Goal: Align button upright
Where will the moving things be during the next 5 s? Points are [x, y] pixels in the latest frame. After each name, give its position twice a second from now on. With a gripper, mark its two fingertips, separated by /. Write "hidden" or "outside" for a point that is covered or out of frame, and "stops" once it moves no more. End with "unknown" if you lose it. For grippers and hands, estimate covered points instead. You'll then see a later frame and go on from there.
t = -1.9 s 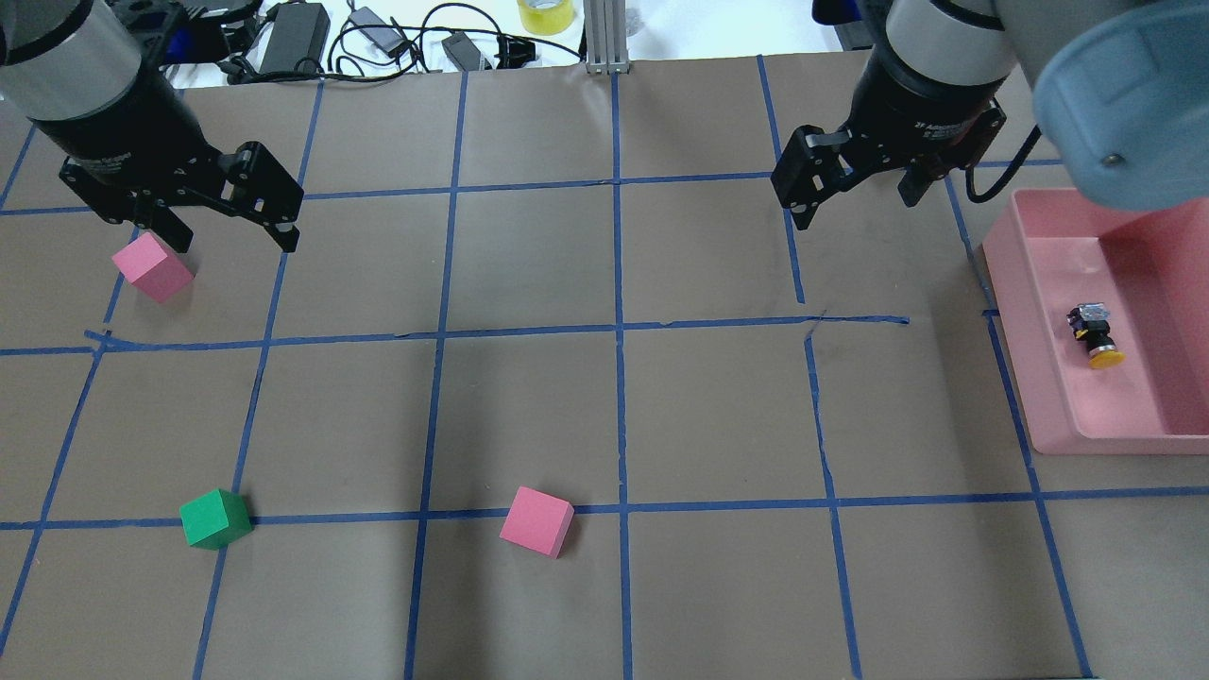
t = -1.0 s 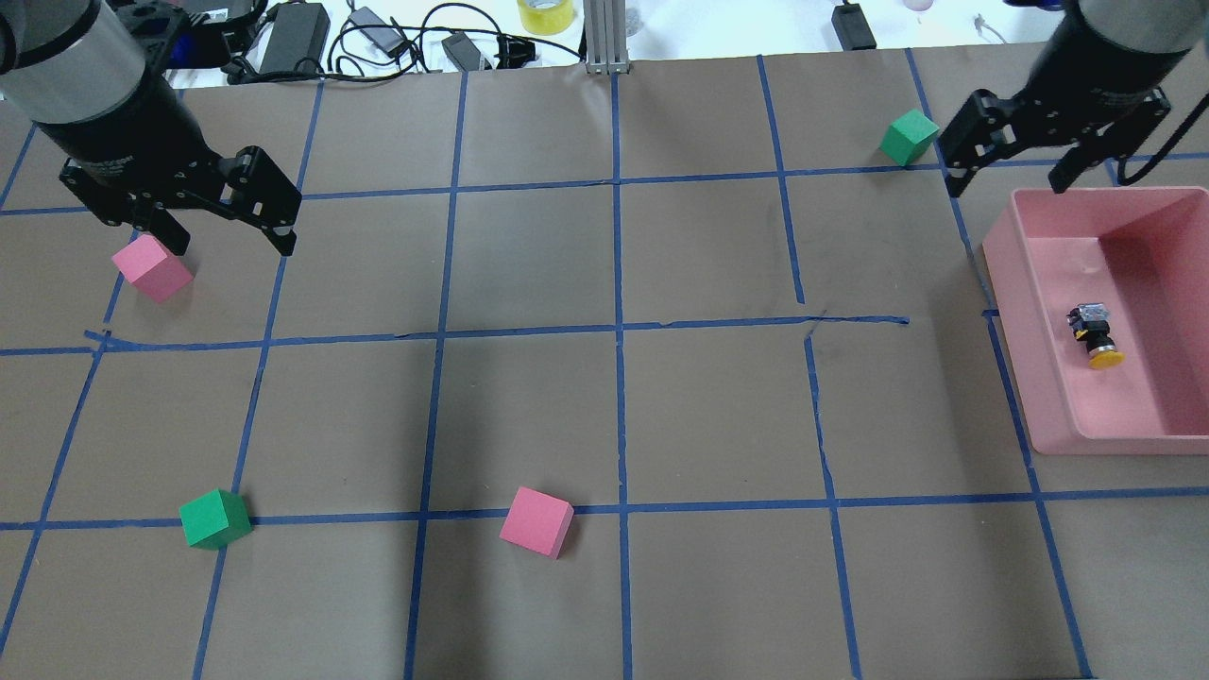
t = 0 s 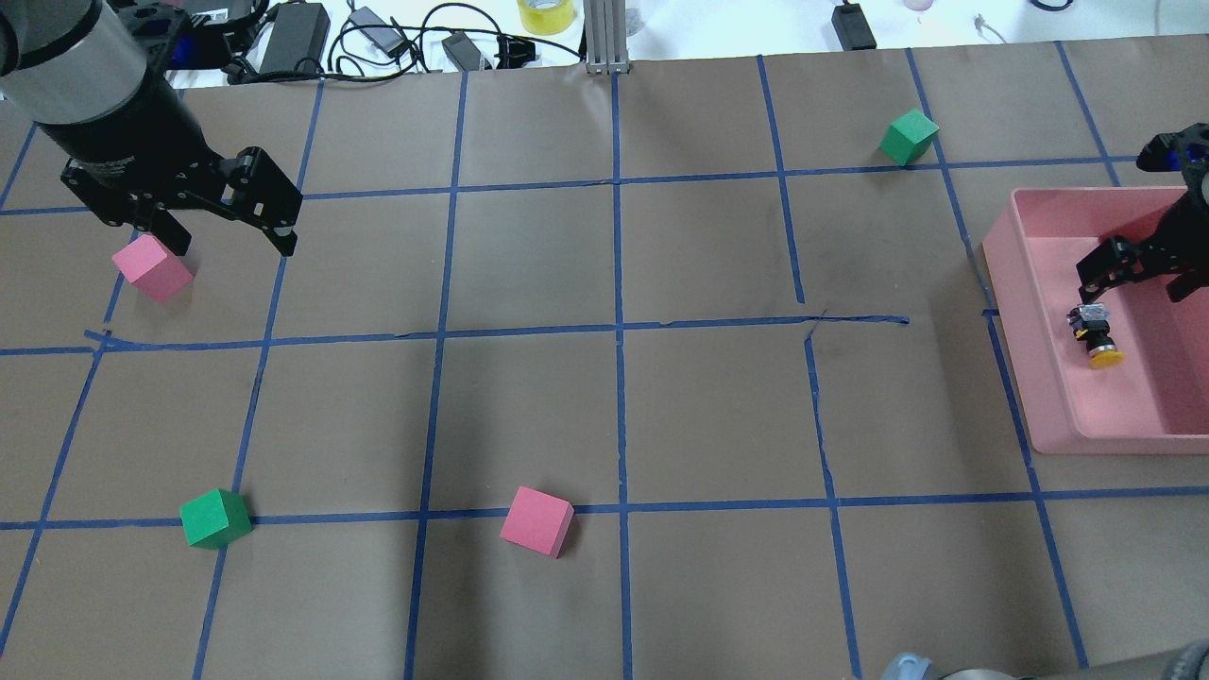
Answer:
yellow-capped black push button: [1096, 334] [1096, 334] [1096, 334] [1096, 334] [1096, 334] [1096, 334] [1096, 334] [1096, 334] [1096, 334] [1121, 310] [1133, 280]
robot's right gripper: [1090, 298]/[1172, 296] [1093, 315]/[1173, 314] [1090, 319]/[1169, 318] [1088, 316]/[1166, 314] [1080, 312]/[1156, 310] [1071, 314]/[1145, 313] [1065, 316]/[1137, 314] [1064, 317]/[1131, 315] [1077, 320]/[1108, 319] [1092, 304]/[1123, 303] [1109, 256]/[1144, 253]

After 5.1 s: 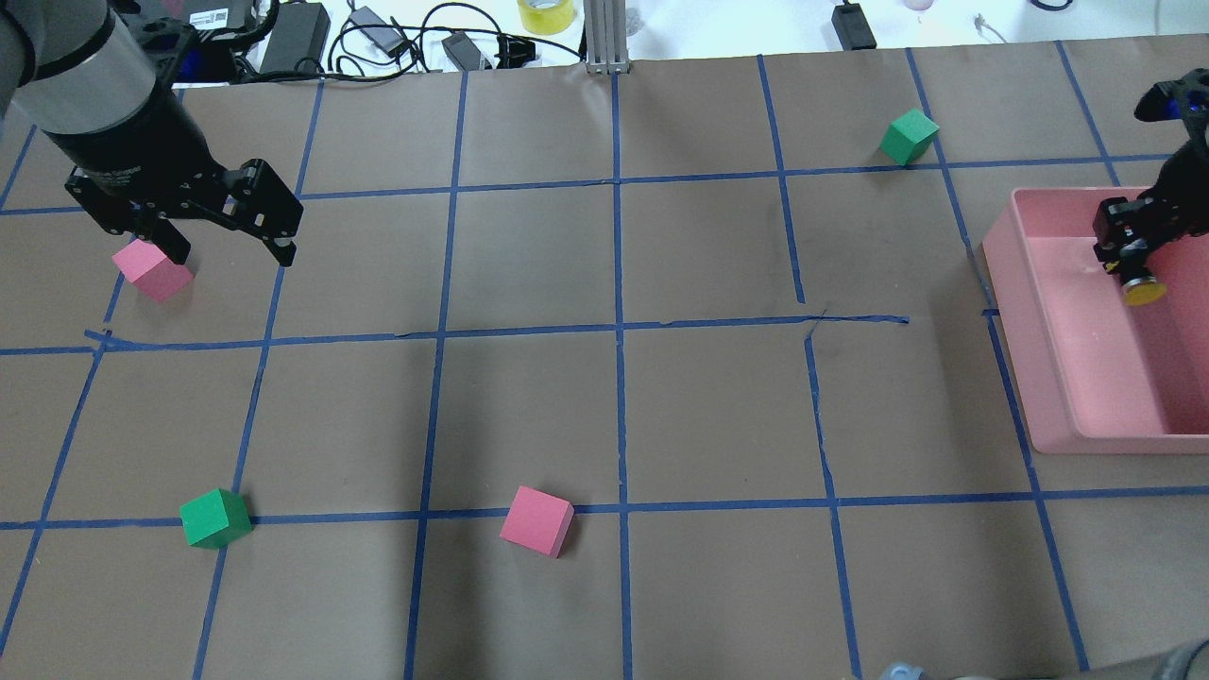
yellow-capped black push button: [1133, 270] [930, 251] [770, 285] [636, 317] [598, 324] [599, 330] stops
robot's right gripper: [1087, 243]/[1123, 239] [881, 230]/[916, 228] [660, 283]/[691, 281] [596, 312]/[625, 311] [584, 303]/[612, 302] [586, 313]/[615, 313] [587, 316]/[615, 315] [587, 319]/[618, 318] [571, 291]/[639, 284] [701, 240]/[787, 227] [783, 230]/[888, 214]

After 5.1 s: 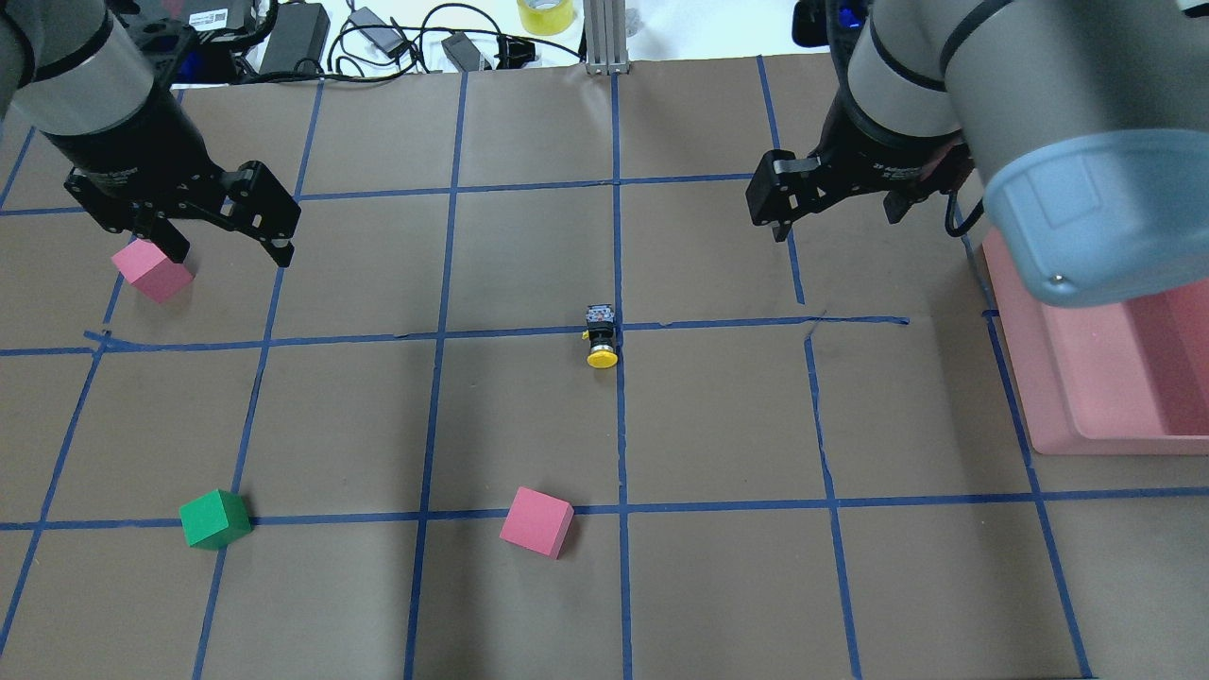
robot's left gripper: [187, 255]/[285, 258] [188, 251]/[286, 254] [190, 249]/[288, 252] [213, 258]/[307, 260] [276, 258]/[358, 256] [376, 239]/[457, 239] [468, 284]/[546, 282] [510, 325]/[585, 321] [539, 339]/[609, 336] [560, 343]/[626, 340] [566, 340]/[631, 336]
robot's right gripper: [788, 231]/[895, 214] [808, 229]/[920, 211] [839, 218]/[951, 205] [865, 175]/[985, 160] [898, 196]/[1024, 176] [899, 189]/[1027, 168] [899, 188]/[1026, 167] [896, 188]/[1022, 168] [873, 179]/[997, 163] [845, 169]/[966, 157] [831, 165]/[946, 156]

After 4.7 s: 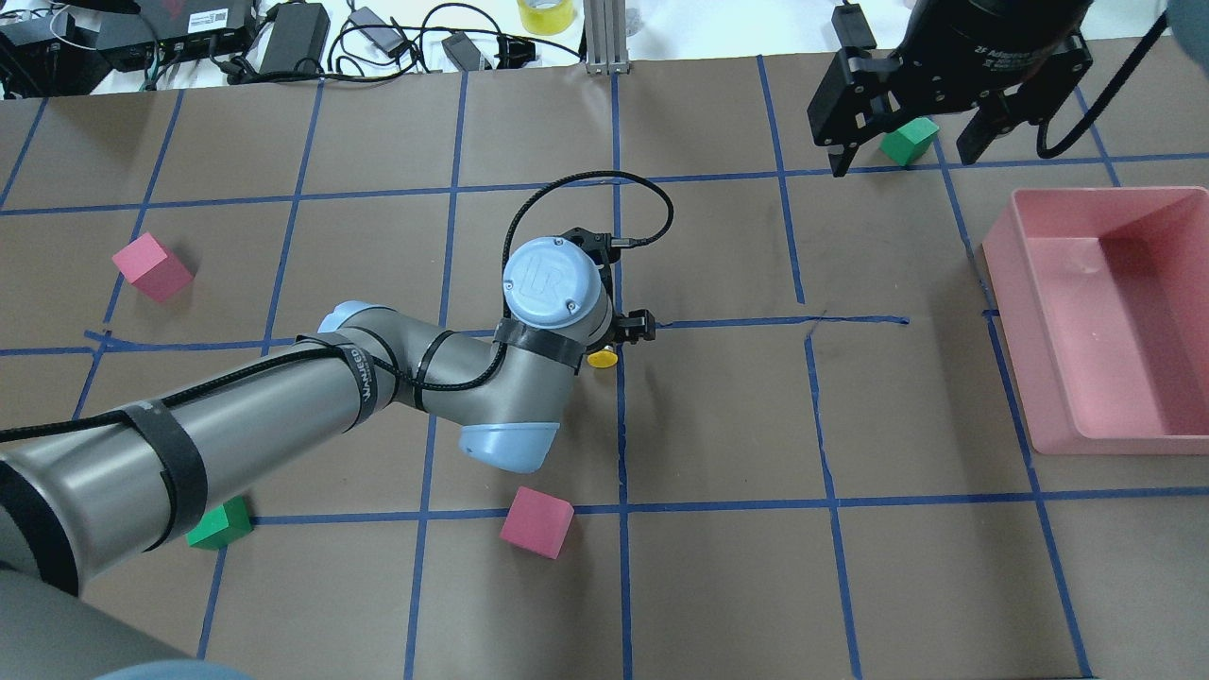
yellow-capped black push button: [601, 336] [601, 336] [600, 334] [603, 324] [613, 308] [620, 304] [621, 331] [617, 341] [616, 347] stops
robot's left gripper: [565, 339]/[630, 335] [567, 341]/[630, 338] [585, 346]/[610, 344] [591, 337]/[614, 333] [616, 330]/[635, 315] [624, 312]/[635, 290] [628, 343]/[635, 319] [619, 352]/[624, 329] [620, 359]/[624, 336] [619, 364]/[623, 342] [619, 368]/[623, 346]
robot's right gripper: [839, 166]/[958, 156] [824, 170]/[935, 161] [820, 177]/[930, 168] [819, 186]/[929, 176] [820, 188]/[929, 178] [820, 191]/[928, 182] [818, 193]/[926, 184] stops

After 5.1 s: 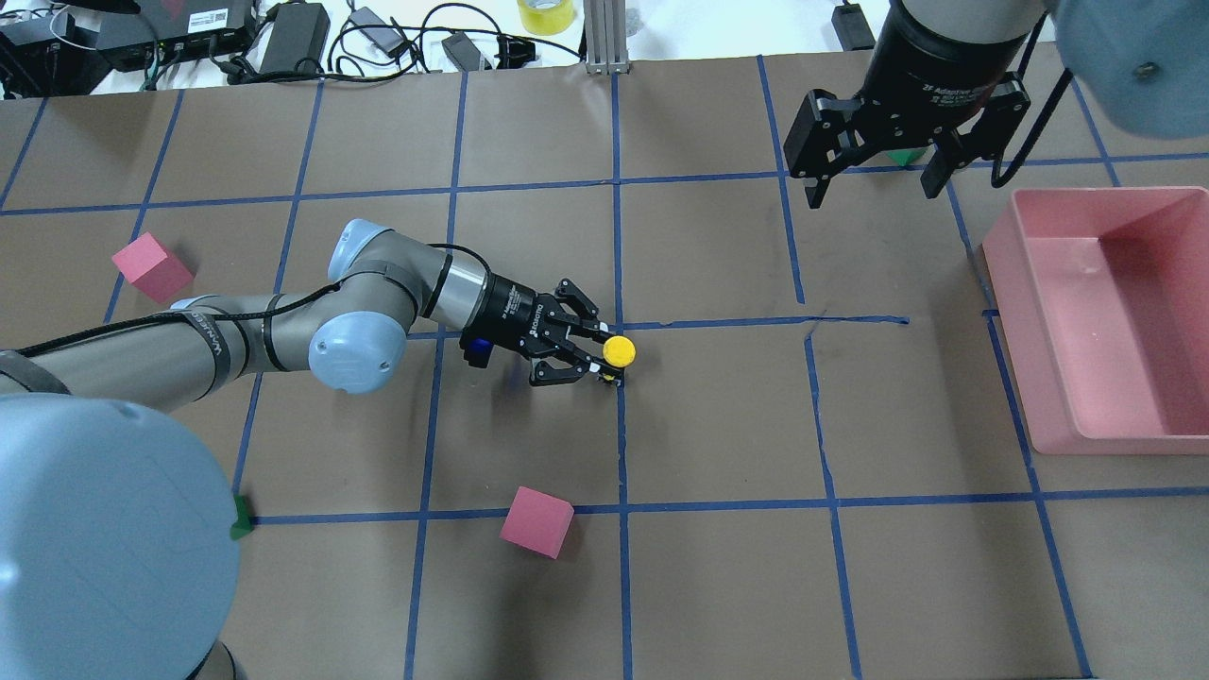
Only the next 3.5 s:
robot's left gripper: [619, 369]/[624, 347] [619, 374]/[624, 350] [602, 386]/[615, 329] [530, 381]/[548, 321] [396, 296]/[444, 243] [284, 190]/[362, 159] [249, 153]/[340, 139] [254, 180]/[350, 184]

